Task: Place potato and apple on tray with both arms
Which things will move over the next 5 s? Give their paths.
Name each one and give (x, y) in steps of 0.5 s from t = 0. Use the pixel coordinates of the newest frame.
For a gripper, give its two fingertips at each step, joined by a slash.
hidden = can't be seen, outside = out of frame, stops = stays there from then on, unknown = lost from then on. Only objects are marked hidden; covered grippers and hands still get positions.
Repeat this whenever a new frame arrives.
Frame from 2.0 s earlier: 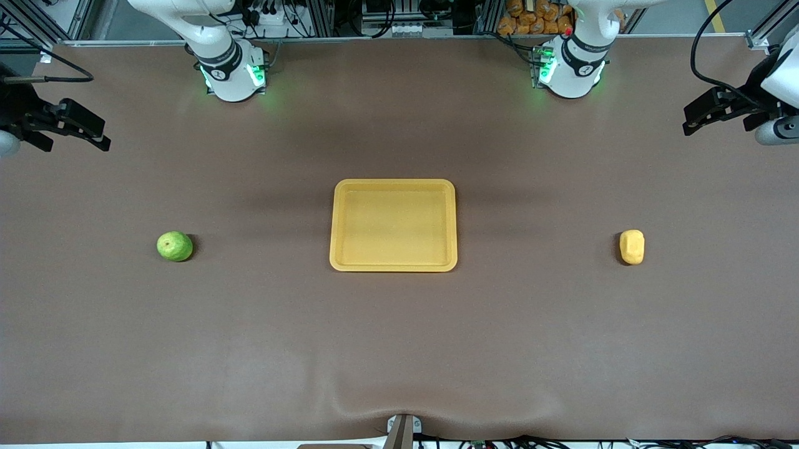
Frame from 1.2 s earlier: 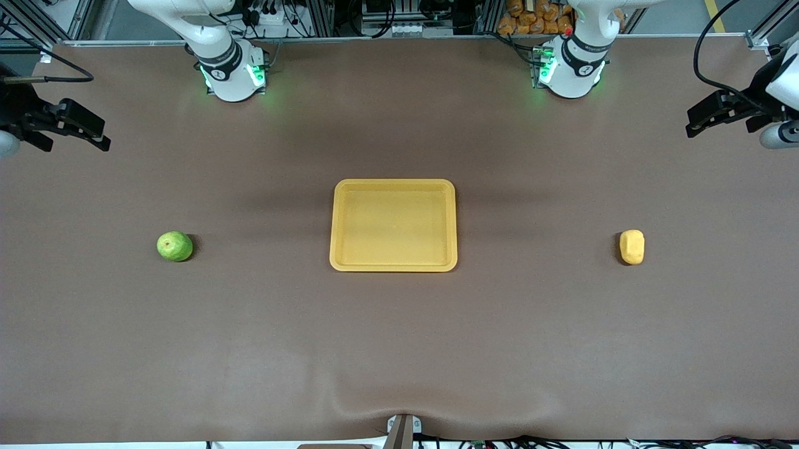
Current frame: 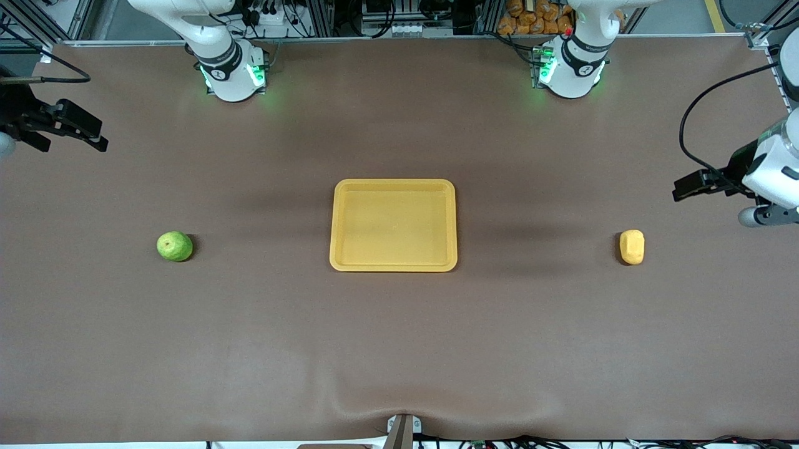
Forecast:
yellow potato: (632, 247) (632, 247) (632, 247) (632, 247) (632, 247) (632, 247) (632, 247) (632, 247) (632, 247) (626, 248) (609, 250)
robot's left gripper: (681, 200)/(729, 194) (669, 215)/(713, 208) (657, 224)/(697, 218) (659, 236)/(695, 229) (659, 241)/(694, 237) (641, 248)/(675, 246) (631, 249)/(663, 247) (625, 247)/(656, 245) (623, 248)/(649, 247) (621, 250)/(638, 250) (603, 251)/(620, 253)
robot's right gripper: (52, 147)/(104, 147) (50, 148)/(102, 147) (44, 150)/(96, 151) (48, 157)/(100, 158) (66, 185)/(115, 187) (76, 200)/(123, 202) (93, 224)/(138, 223) (101, 240)/(141, 242) (124, 245)/(160, 247) (140, 244)/(173, 246) (147, 245)/(179, 247)

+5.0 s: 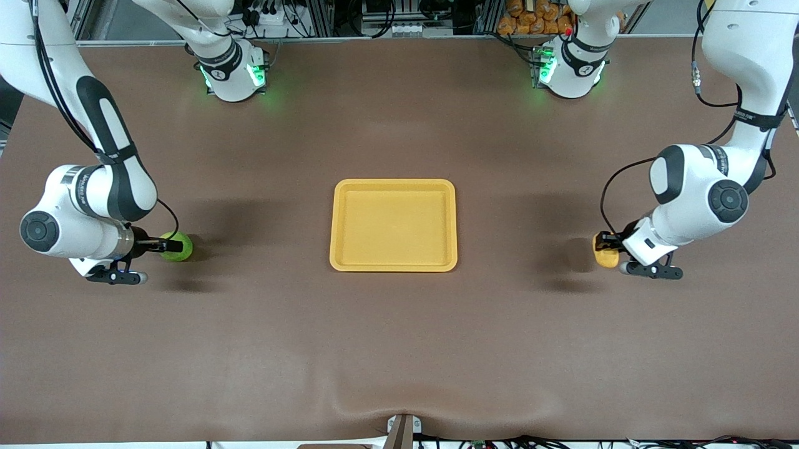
green apple: (175, 246) (175, 246) (175, 245) (178, 241) (186, 240) (208, 237) (242, 233) (282, 227) (310, 225) (339, 225) (363, 226)
yellow potato: (607, 251) (569, 247) (531, 241) hidden hidden hidden hidden hidden hidden hidden (437, 216)
robot's left gripper: (601, 251)/(618, 253) (565, 246)/(582, 250) (507, 236)/(525, 240) (463, 222)/(481, 225) (432, 216)/(449, 216) (430, 214)/(447, 214) (430, 214)/(446, 214) (428, 215)/(451, 214) (435, 219)/(469, 216) (484, 232)/(522, 221) (549, 229)/(592, 217)
robot's right gripper: (148, 245)/(179, 248) (155, 244)/(187, 247) (159, 244)/(185, 246) (157, 241)/(183, 242) (167, 240)/(195, 240) (196, 234)/(224, 236) (226, 231)/(255, 234) (268, 222)/(297, 228) (296, 220)/(324, 228) (334, 217)/(360, 225) (349, 219)/(374, 228)

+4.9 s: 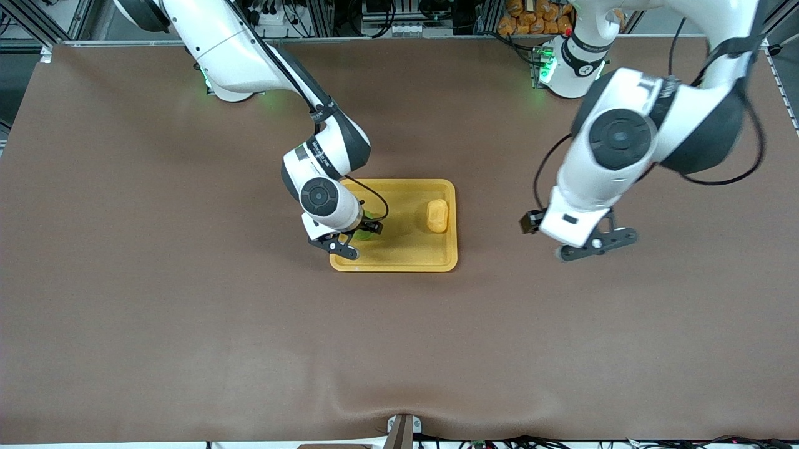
robot's left gripper: (538, 231)/(581, 218) (594, 220)/(641, 208) (641, 198)/(692, 188) (676, 178)/(730, 168) (688, 170)/(744, 164) (687, 166)/(744, 159) (693, 160)/(750, 152) (684, 146)/(740, 140) (673, 134)/(728, 129) (667, 133)/(721, 129) (666, 131)/(720, 131)
robot's right gripper: (349, 218)/(373, 227) (347, 220)/(377, 232) (339, 224)/(371, 237) (285, 231)/(319, 250) (217, 227)/(252, 250) (135, 215)/(176, 232) (56, 182)/(107, 191) (12, 145)/(67, 150) (46, 126)/(100, 128) (35, 114)/(92, 116) (35, 118)/(92, 118)

